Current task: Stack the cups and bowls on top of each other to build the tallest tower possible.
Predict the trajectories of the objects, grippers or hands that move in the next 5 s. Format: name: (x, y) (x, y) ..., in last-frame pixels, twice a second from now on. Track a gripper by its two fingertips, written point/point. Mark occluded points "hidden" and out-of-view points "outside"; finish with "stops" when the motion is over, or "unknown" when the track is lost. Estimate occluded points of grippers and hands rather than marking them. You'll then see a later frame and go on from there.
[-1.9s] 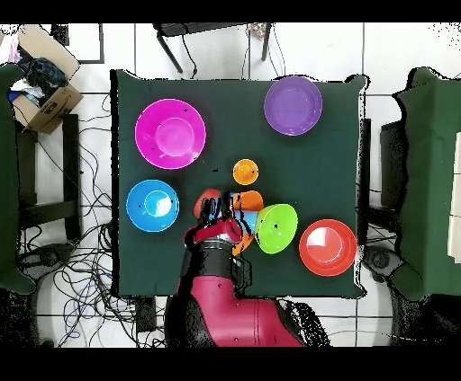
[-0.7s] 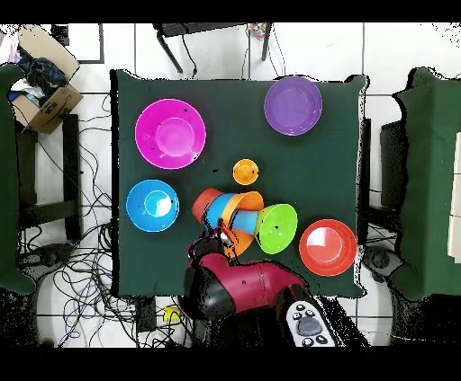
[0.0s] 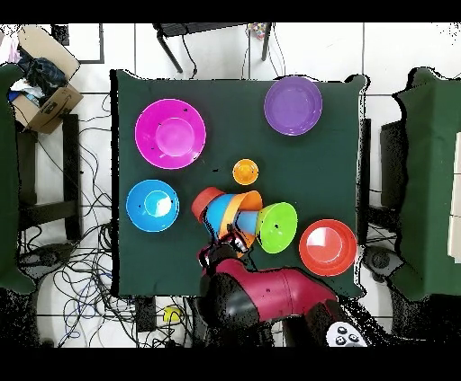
large orange bowl: (240, 222) (239, 223) (239, 223) (239, 223) (239, 223) (239, 223) (243, 221) (249, 217) stops
light blue cup: (246, 221) (246, 221) (246, 221) (246, 221) (246, 221) (246, 220) (252, 219) (260, 217) stops
green bowl: (277, 227) (277, 226) (277, 226) (277, 226) (277, 226) (277, 226) (281, 227) (289, 229) stops
gripper: (213, 234)/(226, 226) (194, 223)/(207, 213) (189, 221)/(201, 210) (201, 224)/(213, 214) (214, 232)/(227, 222) (215, 237)/(226, 226) (226, 228)/(236, 217) (236, 223)/(246, 212) (260, 233)/(271, 223) (260, 232)/(271, 222) (256, 232)/(266, 222)

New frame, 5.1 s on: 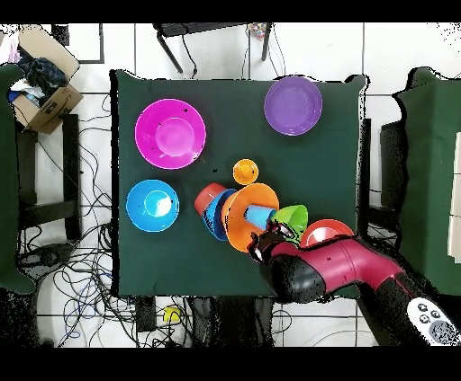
small red bowl: (210, 201) (210, 201) (210, 201) (211, 200) (211, 196) (210, 190) (208, 178) (207, 173) stops
blue bowl: (224, 214) (224, 214) (224, 214) (223, 215) (221, 218) (218, 224) (217, 221) stops
large orange bowl: (251, 217) (251, 217) (250, 217) (249, 218) (249, 221) (248, 229) (247, 220) stops
light blue cup: (260, 217) (260, 217) (259, 217) (259, 217) (258, 220) (256, 227) (257, 222) stops
green bowl: (289, 229) (289, 229) (288, 229) (287, 229) (287, 233) (285, 240) stops
gripper: (255, 233)/(265, 222) (242, 233)/(251, 222) (233, 232)/(241, 220) (230, 230)/(239, 218) (228, 236)/(237, 225) (227, 241)/(236, 230) (232, 232)/(241, 221) (219, 224)/(230, 213) (206, 226)/(216, 214) (214, 229)/(224, 217) (229, 233)/(240, 222)

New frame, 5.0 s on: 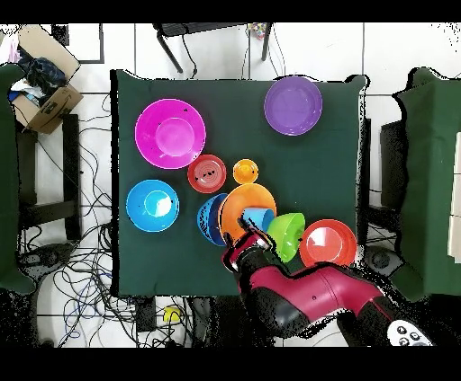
gripper: (229, 233)/(240, 222) (233, 236)/(244, 226) (228, 239)/(239, 229) (225, 241)/(236, 231) (226, 244)/(237, 235) (233, 246)/(244, 237) (233, 250)/(244, 241) (223, 260)/(233, 250) (223, 262)/(233, 253) (220, 262)/(230, 252) (213, 267)/(222, 257)

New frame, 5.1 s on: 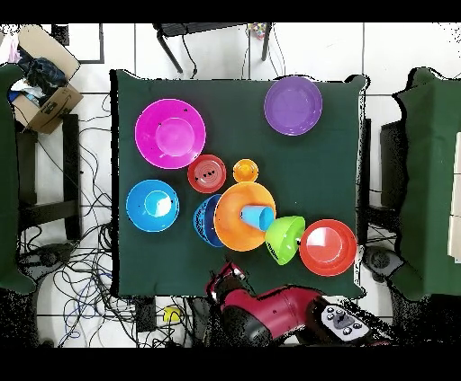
gripper: (212, 269)/(222, 259) (219, 269)/(229, 260) (226, 269)/(235, 260) (233, 265)/(242, 256) (240, 256)/(250, 247) (243, 244)/(252, 234) (233, 242)/(242, 232) (217, 254)/(223, 242) (216, 258)/(221, 246) (218, 257)/(223, 245) (223, 256)/(228, 244)

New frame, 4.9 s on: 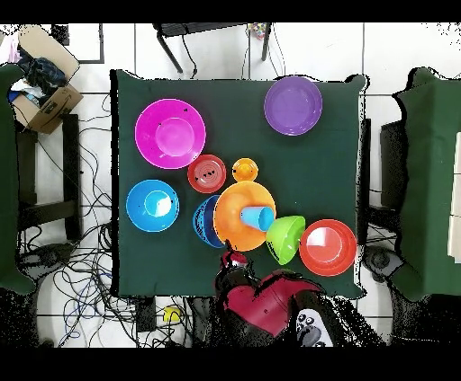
gripper: (222, 256)/(227, 244) (229, 254)/(234, 242) (228, 257)/(233, 246) (227, 261)/(232, 250) (229, 262)/(234, 251) (228, 258)/(233, 247) (227, 249)/(233, 238) (229, 245)/(235, 234) (231, 246)/(237, 236) (230, 248)/(236, 237) (229, 249)/(233, 241)

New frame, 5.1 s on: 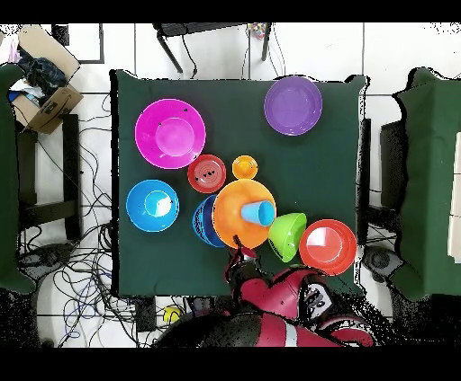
blue bowl: (212, 221) (209, 223) (207, 229) (192, 237) stops
large orange bowl: (244, 214) (242, 215) (248, 214) (251, 205) (250, 200) (244, 204) (232, 213) (211, 216) (211, 220) (216, 228) (215, 240)
light blue cup: (258, 214) (257, 212) (261, 214) (265, 204) (267, 201) (262, 210) (250, 220) (230, 225) (229, 231) (234, 235) (233, 244)
gripper: (229, 248)/(232, 242) (232, 244)/(232, 244) (233, 239)/(233, 239) (234, 231)/(234, 231) (233, 230)/(233, 230) (223, 237)/(223, 237) (207, 246)/(207, 246) (189, 246)/(189, 246) (196, 250)/(196, 250) (200, 261)/(200, 261) (195, 271)/(195, 271)

